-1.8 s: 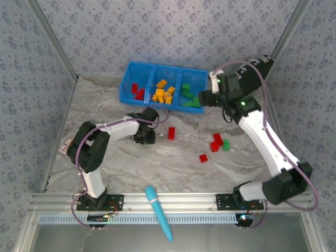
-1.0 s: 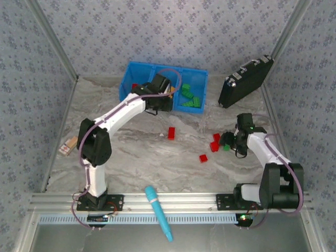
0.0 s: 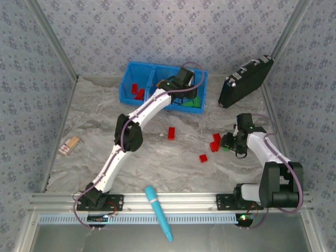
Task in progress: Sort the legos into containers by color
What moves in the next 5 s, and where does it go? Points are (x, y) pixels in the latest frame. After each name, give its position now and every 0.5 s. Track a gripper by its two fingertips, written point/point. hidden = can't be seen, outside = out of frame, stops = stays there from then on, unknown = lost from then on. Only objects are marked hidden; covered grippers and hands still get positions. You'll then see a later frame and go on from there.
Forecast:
green lego brick: (226, 145) (226, 145) (226, 145) (227, 145) hidden hidden hidden (185, 97) stops
long red lego brick: (171, 133) (171, 133) (171, 133) (171, 133) (171, 133) (171, 133) (171, 133) (171, 133) (171, 133) (171, 134) (163, 120)
robot's left gripper: (188, 92)/(193, 92) (186, 95)/(194, 95) (185, 96)/(196, 97) (181, 83)/(193, 85) (144, 101)/(157, 103) (132, 126)/(145, 129) (142, 136)/(156, 138) (160, 128)/(173, 130) (166, 130)/(178, 132) (168, 133)/(174, 134) (166, 132)/(171, 133)
robot's right gripper: (223, 145)/(232, 149) (222, 148)/(233, 152) (223, 146)/(234, 149) (223, 146)/(230, 148) (225, 141)/(229, 141) (215, 91)/(219, 91) (187, 83)/(190, 83) (185, 90)/(191, 90) (188, 89)/(197, 87) (223, 87)/(237, 86) (226, 128)/(238, 132)

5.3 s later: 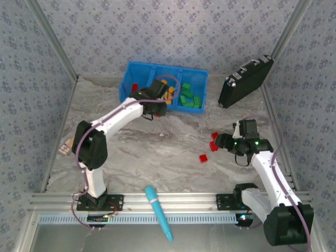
long red lego brick: (158, 111) hidden hidden hidden (142, 86) (142, 86) (142, 86) hidden (142, 86) stops
red lego brick: (214, 146) hidden hidden hidden (214, 146) (213, 145) hidden hidden hidden (140, 91) (140, 91)
robot's left gripper: (157, 110)/(162, 110) (137, 83)/(142, 83) (133, 85)/(141, 84) (132, 80)/(142, 80) (114, 67)/(126, 66) (98, 85)/(111, 83) (87, 117)/(101, 113) (94, 126)/(108, 123) (97, 126)/(110, 123) (107, 116)/(120, 113) (111, 89)/(125, 87)
robot's right gripper: (217, 142)/(229, 146) (208, 149)/(220, 152) (211, 149)/(223, 153) (208, 141)/(221, 144) (209, 145)/(219, 146) (210, 143)/(216, 143) (169, 91)/(174, 90) (141, 84)/(145, 82) (140, 85)/(147, 82) (157, 89)/(168, 82) (208, 133)/(223, 131)

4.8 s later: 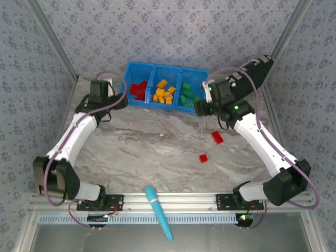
blue three-compartment bin: (164, 87) (164, 87) (164, 87) (164, 87) (167, 88) (174, 111) (175, 116) stops
small green lego brick: (185, 92) (185, 92) (185, 92) (185, 92) (187, 89) (196, 110) hidden hidden hidden (197, 116) (197, 116)
green lego brick: (183, 99) (183, 99) (183, 99) (183, 99) (186, 97) (195, 120) hidden hidden hidden (197, 125) (197, 125)
long red lego brick: (142, 86) (142, 86) (142, 86) (142, 86) (142, 90) (146, 110) (148, 116) stops
red lego brick: (140, 91) (140, 91) (140, 91) (140, 91) (141, 98) (145, 120) (146, 126) stops
long red lego brick: (217, 138) (217, 138) (218, 138) (218, 138) hidden (171, 182) (161, 184) (158, 184) stops
robot's left gripper: (110, 101)/(124, 99) (116, 80)/(130, 80) (119, 74)/(131, 76) (121, 79)/(131, 80) (125, 88)/(128, 88) (127, 114)/(130, 114) (117, 116)/(136, 116) (97, 87)/(120, 84) (88, 96)/(112, 93) stops
robot's right gripper: (198, 106)/(212, 102) (214, 138)/(228, 137) (213, 138)/(225, 137) (216, 137)/(221, 137) (220, 127)/(224, 127) (210, 100)/(213, 100) (177, 116)/(186, 113) (170, 179)/(179, 171) (165, 189)/(173, 177) (162, 187)/(169, 175) (158, 186)/(165, 175)

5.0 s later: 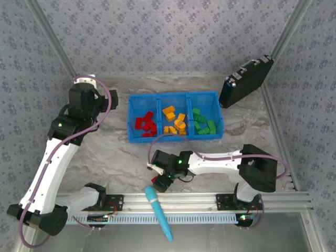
long red lego brick: (158, 183) (157, 181) (165, 171) (163, 164) (160, 157) (158, 150) (154, 139) (149, 129) (145, 119) stops
robot's left gripper: (87, 96)/(111, 93) (86, 96)/(110, 92) (86, 95)/(109, 92) (86, 95)/(110, 92) (85, 95)/(109, 92) (81, 97)/(104, 93) (92, 101)/(114, 101) (103, 108)/(122, 116) (126, 115)/(139, 130) (137, 125)/(146, 143) (137, 124)/(147, 143)
robot's right gripper: (158, 186)/(165, 175) (156, 185)/(162, 177) (168, 173)/(173, 168) (166, 174)/(175, 163) (167, 175)/(173, 167) (160, 152)/(163, 148) (140, 117)/(144, 113) (143, 118)/(151, 109) (192, 144)/(208, 139) (199, 151)/(215, 153) (197, 156)/(211, 156)

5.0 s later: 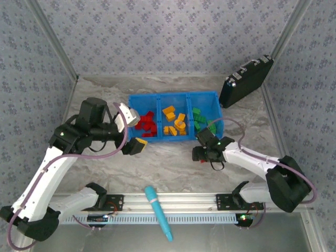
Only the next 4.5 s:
small square red lego brick: (203, 158) hidden hidden hidden hidden (142, 110) stops
robot's left gripper: (137, 124)/(147, 143) (138, 123)/(148, 140) (123, 124)/(137, 142) (115, 127)/(131, 142) (101, 120)/(122, 128) (79, 127)/(98, 121) (98, 125)/(116, 124) (96, 122)/(114, 121) stops
robot's right gripper: (196, 156)/(211, 156) (203, 159)/(208, 159) (178, 108)/(183, 107) (140, 108)/(145, 106) (137, 115)/(151, 104) (189, 108)/(207, 100) (210, 123)/(230, 120) (223, 131)/(243, 132) (224, 123)/(242, 124) (223, 120)/(241, 120)

